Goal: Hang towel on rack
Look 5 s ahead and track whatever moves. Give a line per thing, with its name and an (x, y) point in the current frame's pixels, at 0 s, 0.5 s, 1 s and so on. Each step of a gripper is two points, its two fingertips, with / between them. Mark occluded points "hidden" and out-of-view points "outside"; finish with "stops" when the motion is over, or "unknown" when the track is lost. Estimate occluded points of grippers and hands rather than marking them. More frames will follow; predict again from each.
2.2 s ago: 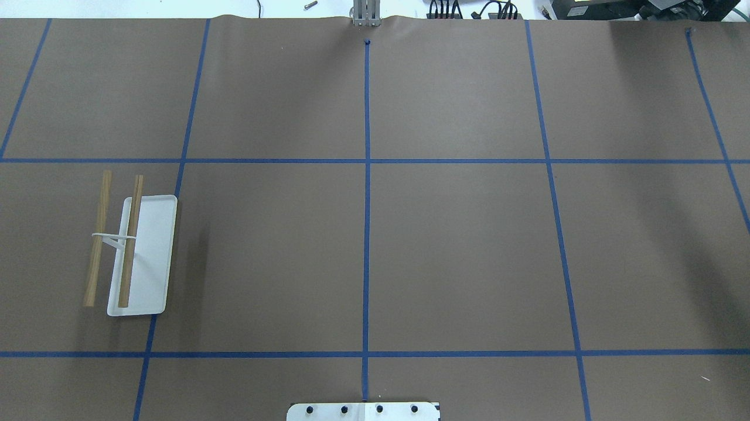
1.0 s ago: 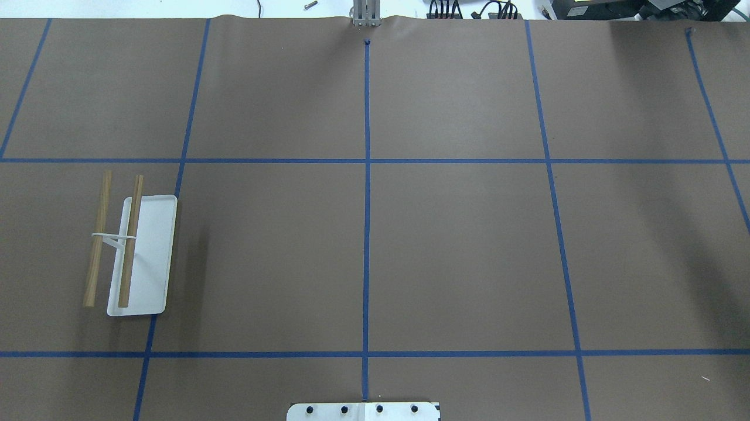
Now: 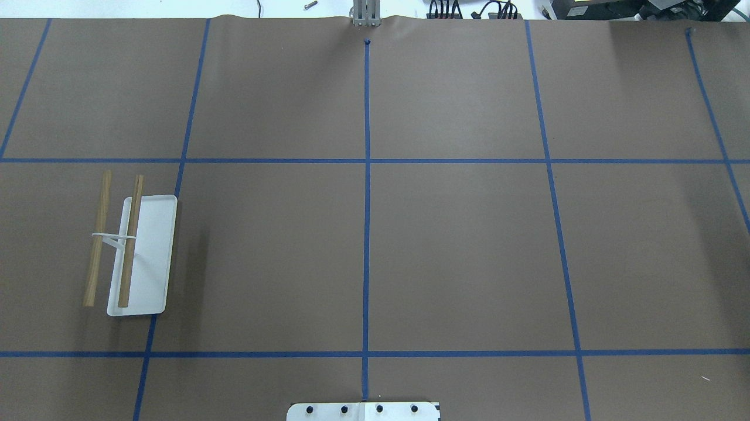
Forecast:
blue towel: hidden hidden hidden hidden hidden hidden hidden hidden (739, 160) (651, 118) (531, 93)
robot's left gripper: outside outside outside outside outside outside outside outside outside outside outside/(29, 59)
robot's right gripper: outside outside outside outside outside outside outside outside outside (671, 90)/(672, 91) (547, 58)/(549, 60)

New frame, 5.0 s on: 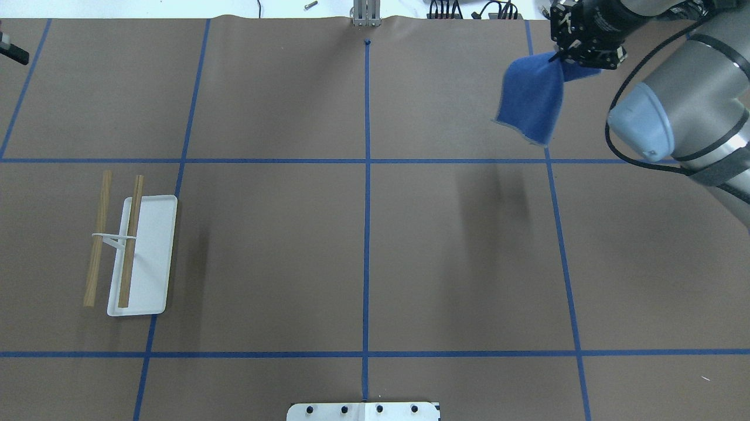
blue towel: (537, 94) (470, 86) (441, 86) (419, 81) (400, 68) (390, 53) (387, 53) (384, 53) (377, 59) (345, 110) (311, 136)
robot's left gripper: outside/(22, 62) (49, 78)/(85, 38) (144, 104)/(177, 73) (237, 119)/(262, 70) (313, 109)/(312, 50) (342, 105)/(328, 48) (358, 109)/(341, 53) (362, 105)/(348, 62) (358, 87)/(357, 83) (348, 90)/(348, 88) (306, 108)/(307, 106)
robot's right gripper: (556, 61)/(557, 62) (483, 48)/(484, 50) (454, 49)/(455, 51) (429, 48)/(430, 49) (416, 31)/(416, 33) (406, 14)/(407, 16) (396, 12)/(396, 14) (388, 10)/(388, 13) (387, 12)/(387, 14) (395, 9)/(396, 28) (423, 5)/(431, 67)

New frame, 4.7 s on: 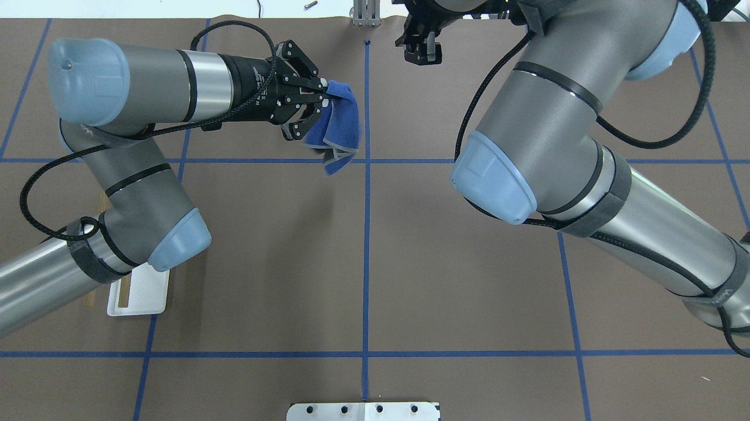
blue towel: (335, 126) (299, 141) (264, 153) (231, 176) (195, 197) (159, 217) (135, 224) (124, 222) (110, 218) (103, 218) (100, 218)
robot's left gripper: (337, 95)/(337, 93) (292, 112)/(292, 111) (248, 130)/(249, 130) (219, 128)/(220, 128) (180, 154)/(181, 155) (132, 185)/(133, 185) (87, 203)/(88, 203) (63, 204)/(64, 204) (39, 206)/(40, 206) (32, 208)/(33, 208) (28, 208)/(31, 208)
robot's right gripper: (402, 6)/(406, 41) (428, 9)/(438, 73) (435, 28)/(448, 88) (444, 40)/(461, 96) (449, 45)/(468, 100) (451, 49)/(469, 102) (453, 54)/(472, 106) stops

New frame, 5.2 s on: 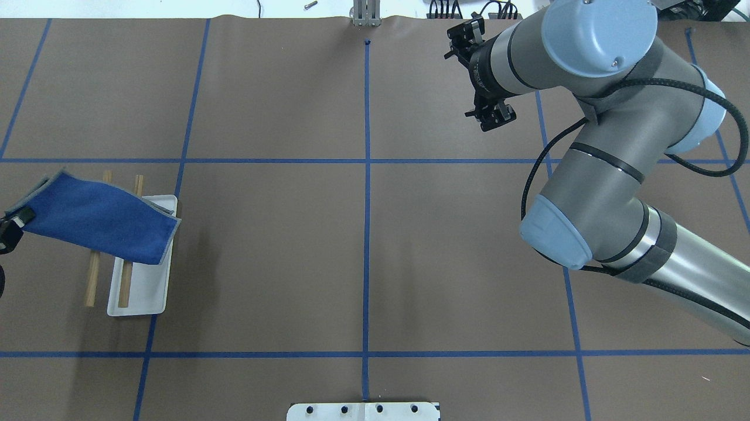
blue towel: (100, 218) (117, 223) (131, 223) stops
robot's left gripper: (27, 209)/(30, 209) (23, 212)/(27, 212) (5, 218)/(32, 214) (10, 213)/(50, 215) (13, 145)/(61, 149) outside/(12, 92) outside outside outside outside outside
robot's right gripper: (452, 57)/(471, 109) (453, 58)/(472, 110) (455, 59)/(474, 110) (489, 59)/(517, 103) (532, 59)/(570, 93) (588, 71)/(635, 92) (712, 106)/outside outside outside outside outside

